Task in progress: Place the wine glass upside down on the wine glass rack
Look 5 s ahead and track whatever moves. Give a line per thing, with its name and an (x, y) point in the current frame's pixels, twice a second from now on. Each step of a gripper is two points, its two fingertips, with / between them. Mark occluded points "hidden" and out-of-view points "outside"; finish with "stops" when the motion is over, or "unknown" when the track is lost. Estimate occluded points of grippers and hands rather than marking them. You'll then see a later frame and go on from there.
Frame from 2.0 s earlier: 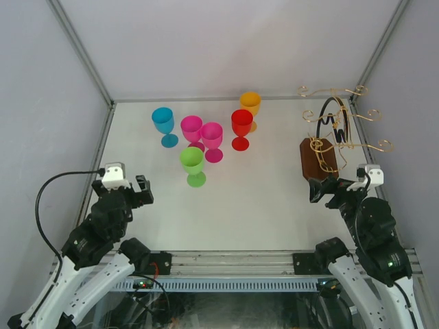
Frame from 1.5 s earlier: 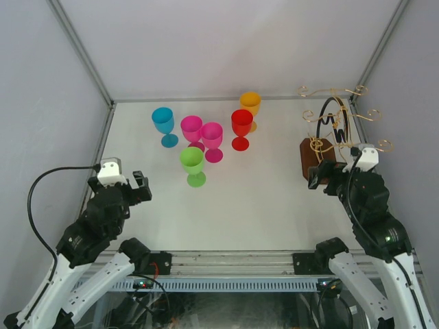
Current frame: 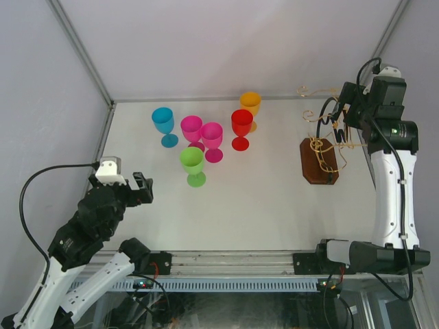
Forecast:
gold wire glass rack with wooden base: (330, 138) (330, 138) (330, 138) (329, 137) (327, 136) (323, 137) (308, 139) (293, 141) (281, 140) stops
robot's right gripper: (337, 111)/(364, 118) (339, 120)/(359, 124) (342, 125)/(353, 127) (341, 126)/(347, 127) (337, 125)/(342, 126) (333, 126)/(338, 126) (319, 129)/(323, 129) (302, 131)/(306, 130) (294, 131)/(297, 129) (292, 128)/(300, 124) (288, 129)/(307, 121)

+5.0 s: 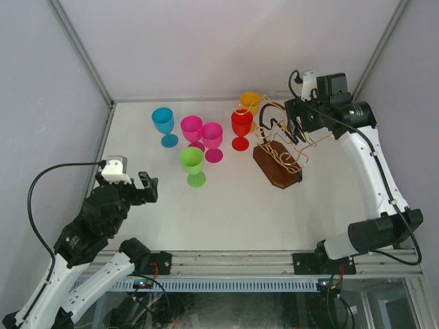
gold wire glass rack with wooden base: (280, 138) (280, 138) (281, 138) (283, 138) (290, 137) stops
robot's left gripper: (129, 178)/(156, 178) (129, 178)/(156, 178) (129, 178)/(156, 178) (129, 178)/(156, 178) (129, 178)/(156, 178) (126, 178)/(154, 177) (124, 178)/(152, 176) (128, 178)/(156, 177) (149, 175)/(175, 178) (153, 166)/(179, 168) (162, 163)/(187, 169)
robot's right gripper: (290, 128)/(310, 121) (294, 133)/(301, 132) (290, 141)/(291, 141) (300, 141)/(301, 141) (310, 135)/(311, 135) (305, 134)/(319, 134) (291, 141)/(316, 137) (261, 162)/(285, 151) (264, 174)/(288, 164) (266, 177)/(290, 167) (267, 182)/(290, 171)

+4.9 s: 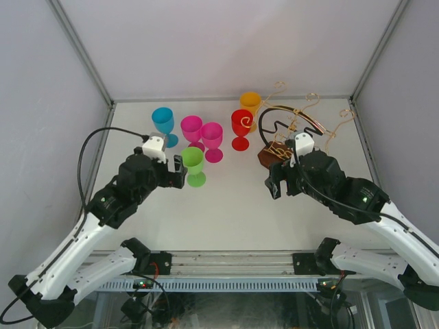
green wine glass: (193, 166) (193, 166) (193, 166) (193, 166) (193, 166) (193, 166) (200, 173) (212, 187) (217, 199) (211, 195) (205, 189)
robot's left gripper: (161, 163)/(186, 169) (172, 170)/(195, 179) (181, 169)/(204, 177) (179, 165)/(203, 170) (181, 156)/(204, 159) (182, 155)/(203, 158) (185, 158)/(206, 163) (202, 176)/(222, 187) (209, 186)/(229, 199) (209, 187)/(229, 200) (197, 180)/(218, 191)

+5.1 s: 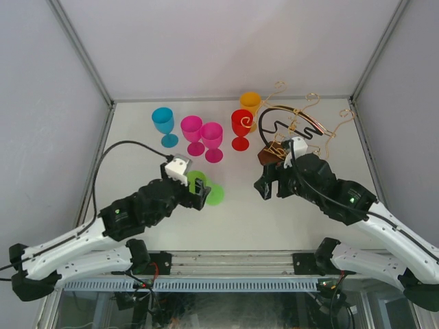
green wine glass: (203, 187) (192, 186) (189, 188) (186, 184) (189, 177) (190, 172) (194, 175) (197, 178) (201, 185) (207, 200) (218, 206)
robot's left gripper: (188, 177)/(210, 188) (176, 173)/(197, 182) (179, 169)/(198, 179) (177, 163)/(197, 172) (180, 155)/(201, 166) (181, 149)/(201, 161) (180, 149)/(200, 161) (172, 149)/(195, 163) (153, 152)/(176, 167) (155, 166)/(178, 181) (163, 168)/(185, 188)
robot's right gripper: (256, 184)/(277, 177) (238, 176)/(253, 176) (225, 177)/(236, 179) (222, 191)/(232, 195) (211, 189)/(217, 196) (207, 190)/(211, 196) (204, 192)/(205, 193) (212, 189)/(212, 189) (228, 192)/(228, 192) (233, 187)/(233, 187) (241, 185)/(242, 184)

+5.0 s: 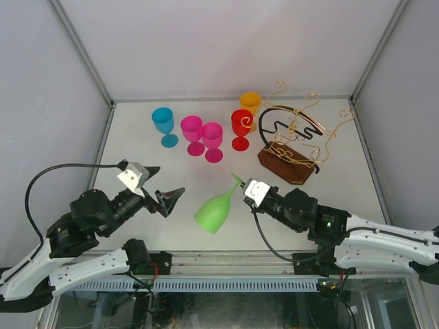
green wine glass: (218, 206) (227, 211) (227, 204) (223, 197) (222, 194) (222, 194) (221, 196) (220, 198) (218, 199) (215, 199) (213, 198)
robot's left gripper: (163, 168)/(185, 188) (191, 168)/(206, 195) (219, 171)/(233, 193) (231, 170)/(241, 184) (236, 174)/(240, 180) (236, 175)/(240, 181) (237, 178)/(237, 178) (235, 181)/(235, 181) (233, 181)/(233, 181) (231, 182)/(231, 182) (228, 180)/(228, 180)
robot's right gripper: (241, 185)/(241, 184) (243, 189)/(244, 188) (245, 177)/(245, 177) (241, 176)/(241, 175) (239, 176)/(239, 176) (241, 173)/(241, 173) (240, 175)/(240, 174) (238, 177)/(238, 176) (238, 178)/(239, 175) (238, 190)/(251, 165) (243, 193)/(263, 166)

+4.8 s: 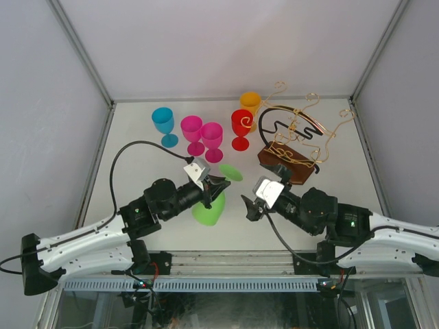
green wine glass: (214, 198) (211, 199) (210, 198) (213, 194) (216, 191) (217, 187) (220, 179) (220, 171) (225, 168) (228, 162) (235, 158)
robot's left gripper: (229, 181)/(229, 181) (226, 181)/(226, 181) (223, 179)/(223, 179) (226, 176)/(226, 176) (230, 172)/(230, 172) (230, 170)/(230, 170) (231, 161)/(231, 161) (231, 154)/(231, 154) (235, 152)/(235, 152) (236, 145)/(236, 145) (244, 142)/(244, 142)
robot's right gripper: (242, 195)/(259, 166) (255, 189)/(275, 166) (264, 171)/(285, 155) (269, 165)/(292, 148) (272, 166)/(295, 149) (272, 167)/(295, 150) (274, 165)/(298, 148) (276, 163)/(300, 147) (277, 162)/(302, 146) (283, 161)/(309, 145) (283, 162)/(309, 146)

